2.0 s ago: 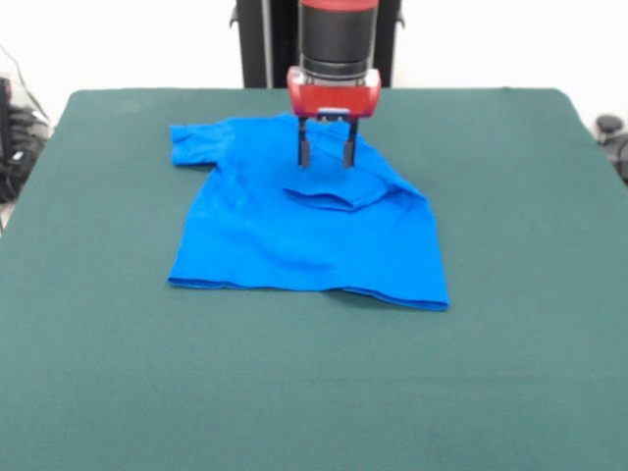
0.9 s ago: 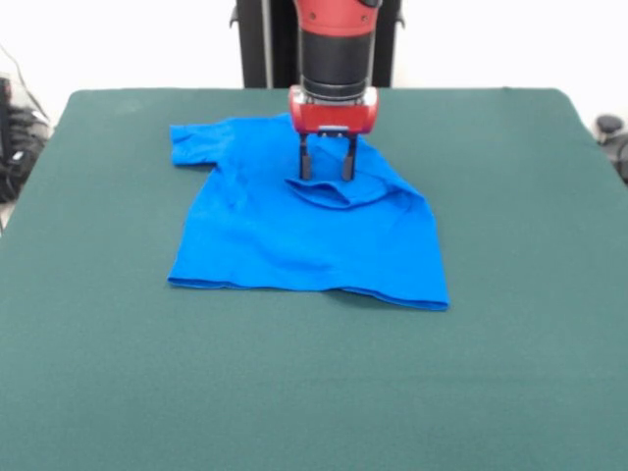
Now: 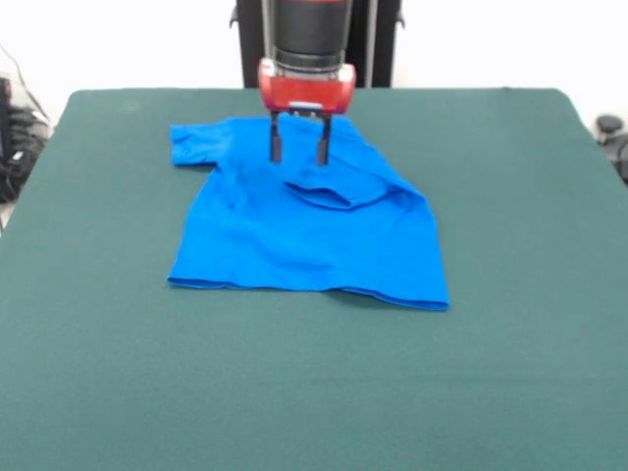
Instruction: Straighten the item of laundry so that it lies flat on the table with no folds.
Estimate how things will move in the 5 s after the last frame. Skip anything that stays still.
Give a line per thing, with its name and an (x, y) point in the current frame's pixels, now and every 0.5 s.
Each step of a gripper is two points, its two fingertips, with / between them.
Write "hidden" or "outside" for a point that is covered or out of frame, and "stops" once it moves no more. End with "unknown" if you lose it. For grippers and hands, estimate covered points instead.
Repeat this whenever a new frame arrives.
gripper: (319, 168)/(285, 165) (296, 161)/(262, 158) (299, 161)/(264, 157) (313, 163)/(278, 160) (323, 167)/(289, 165) (326, 173)/(294, 172) (329, 181)/(298, 180) (329, 183)/(298, 182) (329, 183)/(298, 183) (315, 184)/(315, 184) (316, 184)/(316, 184)

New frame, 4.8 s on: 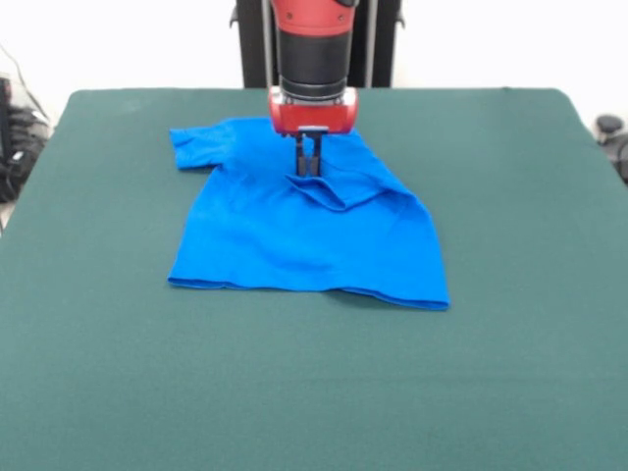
gripper: (315, 184)/(315, 184) (316, 184)/(316, 184) (316, 184)/(316, 184) (326, 186)/(297, 185) (327, 186)/(295, 185) (327, 185)/(296, 185) (328, 185)/(296, 184) (324, 183)/(292, 182) (326, 183)/(293, 182) (329, 185)/(296, 184) (333, 185)/(301, 185)

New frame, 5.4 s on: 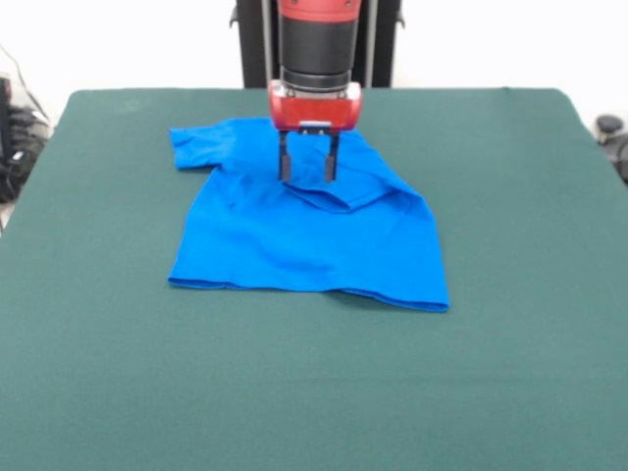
gripper: (331, 185)/(298, 185) (329, 185)/(297, 185) (328, 186)/(295, 185) (331, 193)/(298, 192) (336, 199)/(304, 198) (320, 200)/(320, 200) (320, 200)/(320, 200) (320, 196)/(320, 196) (311, 184)/(311, 184) stops

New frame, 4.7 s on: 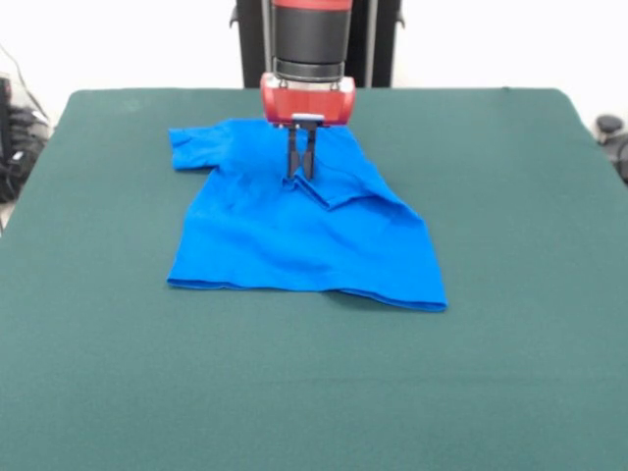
gripper: (308, 183)/(308, 183) (309, 181)/(309, 181) (313, 158)/(313, 158) (314, 146)/(314, 146) (315, 146)/(315, 146) (318, 146)/(318, 146) (322, 146)/(322, 146) (328, 146)/(328, 146) (347, 147)/(312, 145) (346, 147)/(312, 145) (352, 148)/(317, 146)

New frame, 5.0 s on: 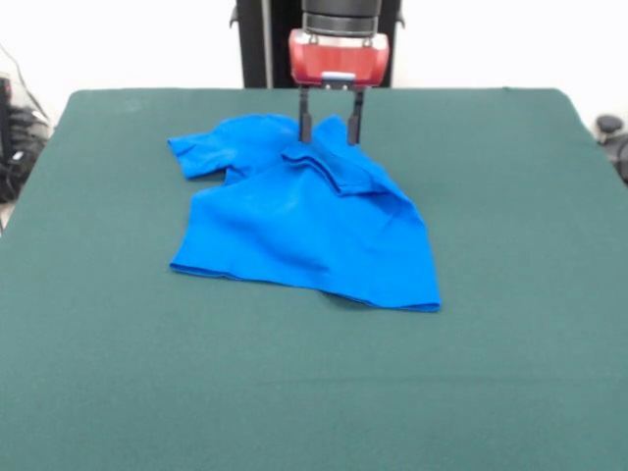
gripper: (355, 148)/(320, 147) (353, 149)/(318, 147) (323, 149)/(289, 146) (318, 153)/(284, 150) (326, 158)/(293, 156) (328, 159)/(296, 157) (313, 157)/(313, 157) (317, 158)/(317, 158) (318, 158)/(318, 158) (320, 157)/(320, 157) (326, 150)/(326, 150)

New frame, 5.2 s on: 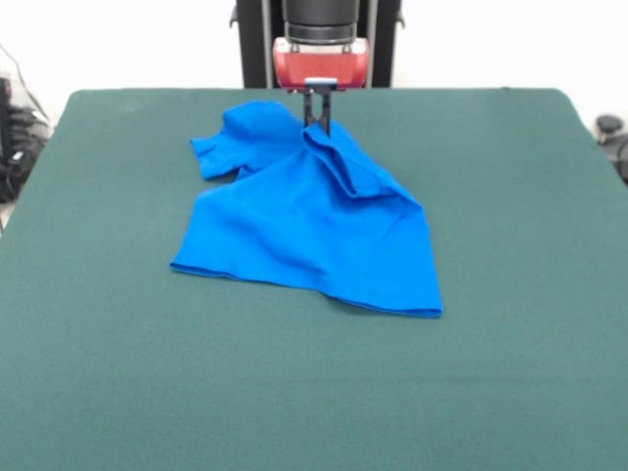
gripper: (325, 148)/(325, 148) (329, 147)/(322, 147) (341, 147)/(307, 147) (343, 147)/(309, 147) (350, 144)/(316, 144) (350, 143)/(315, 143) (346, 144)/(311, 144) (328, 147)/(293, 146) (319, 155)/(284, 154) (315, 163)/(279, 161) (311, 168)/(274, 166)

